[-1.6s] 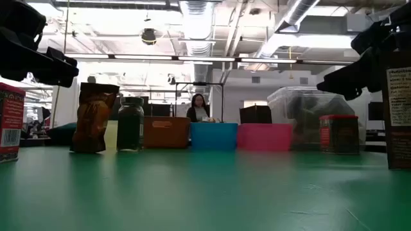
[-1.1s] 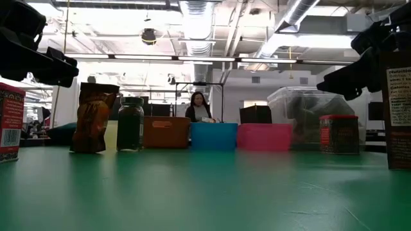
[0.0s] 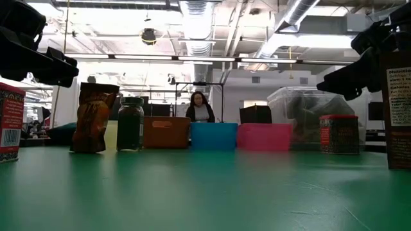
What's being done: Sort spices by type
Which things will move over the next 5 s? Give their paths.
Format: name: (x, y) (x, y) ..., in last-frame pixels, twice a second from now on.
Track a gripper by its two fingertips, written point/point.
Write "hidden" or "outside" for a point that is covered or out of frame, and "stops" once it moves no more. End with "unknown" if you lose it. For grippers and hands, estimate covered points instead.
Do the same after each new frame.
red-lidded smoked paprika tin: (339, 134) (339, 134) (339, 134) (339, 134) (339, 134) (339, 134) (339, 134) (329, 130) (296, 116) (253, 96) (256, 120)
robot's left gripper: (71, 79)/(49, 74) (71, 79)/(49, 74) (71, 78)/(50, 70) (82, 49)/(65, 36) (105, 35)/(100, 25) (115, 31)/(111, 23) (116, 34)/(113, 28) (119, 30)/(117, 24) (128, 7)/(130, 3) (128, 15)/(132, 12) (125, 19)/(128, 18)
robot's right gripper: (325, 82)/(317, 89) (325, 82)/(317, 89) (320, 61)/(313, 72) (320, 39)/(313, 53) (310, 60)/(307, 67) (326, 98)/(310, 95) (346, 123)/(324, 117) (347, 134)/(331, 131) (287, 100)/(276, 96) (247, 88)/(241, 83) (261, 117)/(256, 113)

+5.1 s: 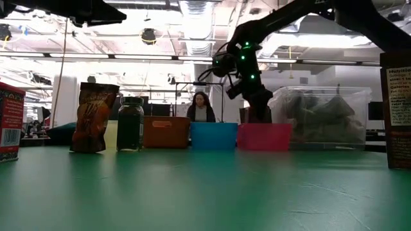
red-lidded smoked paprika tin: (259, 124) (258, 126) (258, 127) (258, 129) (258, 131) stops
robot's left gripper: (123, 19)/(127, 17) (121, 19)/(125, 17) (121, 19)/(125, 17) (121, 19)/(125, 17) (121, 21)/(125, 18) (120, 26)/(122, 23) (126, 12)/(121, 7) (47, 26)/(29, 2) (5, 79)/outside outside outside
robot's right gripper: (261, 119)/(256, 115) (259, 121)/(254, 117) (261, 122)/(256, 118) (258, 123)/(254, 119) (252, 115)/(245, 108) (219, 90)/(214, 90) (230, 88)/(226, 87) (219, 64)/(219, 65) stops

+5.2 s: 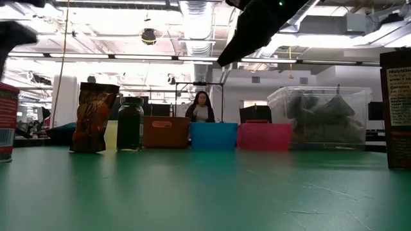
red-lidded smoked paprika tin: (4, 123) (16, 122) (82, 113) (134, 124) (137, 127) (134, 128) (134, 128) (147, 121) (180, 104) (214, 88) (250, 92)
robot's left gripper: outside outside (85, 109)/(66, 105) (146, 100)/(134, 95) (159, 72)/(150, 63) (157, 28)/(157, 18) (144, 8)/outside (141, 19)/(142, 7) (134, 34)/(136, 28) (129, 45)/(131, 40) (129, 44)/(131, 39)
robot's right gripper: (220, 62)/(220, 64) (228, 68)/(227, 68) (243, 65)/(240, 66) (249, 65)/(246, 68) (240, 69)/(237, 71) (196, 49)/(192, 58) (133, 78)/(137, 81) (133, 98)/(138, 100) (141, 117)/(143, 116) (206, 81)/(206, 77) (250, 92)/(254, 86)

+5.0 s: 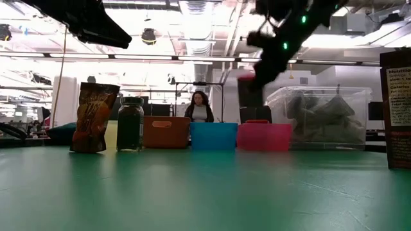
red-lidded smoked paprika tin: (250, 92) (256, 119) (266, 133) stops
glass spice jar with green label: (130, 124) (130, 124) (130, 124) (130, 124) (130, 124) (130, 124) (130, 124) (130, 124) (130, 124) (145, 105) (165, 84)
brown and orange foil pouch: (93, 118) (93, 118) (93, 118) (93, 118) (93, 118) (93, 118) (92, 119) (87, 122) (79, 134) (73, 145) (73, 145)
robot's left gripper: (129, 44)/(131, 39) (130, 42)/(132, 37) (130, 42)/(132, 36) (130, 42)/(132, 37) (130, 43)/(131, 36) (137, 63)/(138, 55) (148, 89)/(149, 84) (138, 113)/(137, 113) (137, 117)/(136, 117) (154, 93)/(155, 90) (162, 79)/(167, 78)
robot's right gripper: (250, 92)/(254, 86) (255, 120)/(257, 112) (254, 122)/(258, 113) (247, 107)/(251, 99) (258, 68)/(259, 70) (241, 76)/(243, 76) (234, 65)/(237, 67) (234, 66)/(236, 66) (234, 67)/(236, 67) (234, 67)/(236, 67) (232, 63)/(234, 66)

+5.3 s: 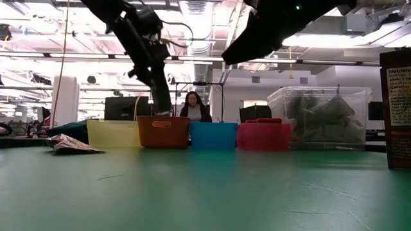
glass spice jar with green label: (160, 94) (166, 121) (168, 127) stops
robot's left gripper: (161, 93)/(167, 91) (168, 112)/(173, 112) (167, 110)/(173, 111) (178, 70)/(183, 68) (183, 53)/(185, 45) (177, 54)/(180, 48) (176, 54)/(180, 49) (174, 56)/(178, 52) (172, 58)/(176, 54) (172, 59)/(175, 54) (169, 43)/(172, 40)
robot's right gripper: (222, 57)/(225, 62) (218, 86)/(219, 86) (224, 78)/(224, 80) (249, 90)/(245, 89) (340, 6)/(296, 25) outside outside outside outside outside outside

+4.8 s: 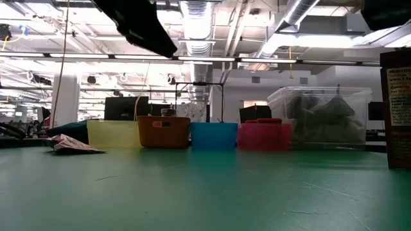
glass spice jar with green label: hidden (369, 89) (240, 81) (224, 101) (209, 122) (205, 126) stops
robot's left gripper: (172, 53)/(175, 49) (170, 57)/(172, 53) (145, 28)/(149, 22) (138, 52)/(144, 51) (141, 57)/(146, 57) (143, 60)/(147, 60) (154, 60)/(158, 55) (194, 72)/(200, 69) (208, 90)/(217, 88) (215, 110)/(224, 106) (218, 118)/(224, 115)
robot's right gripper: outside (403, 70)/(346, 71) (247, 73)/(234, 72) (208, 83)/(202, 85) (213, 118)/(207, 119) (217, 81)/(212, 85) (222, 50)/(223, 57) (234, 40)/(235, 47) (271, 40)/(271, 46) (283, 43)/(282, 49) (283, 43)/(282, 50)

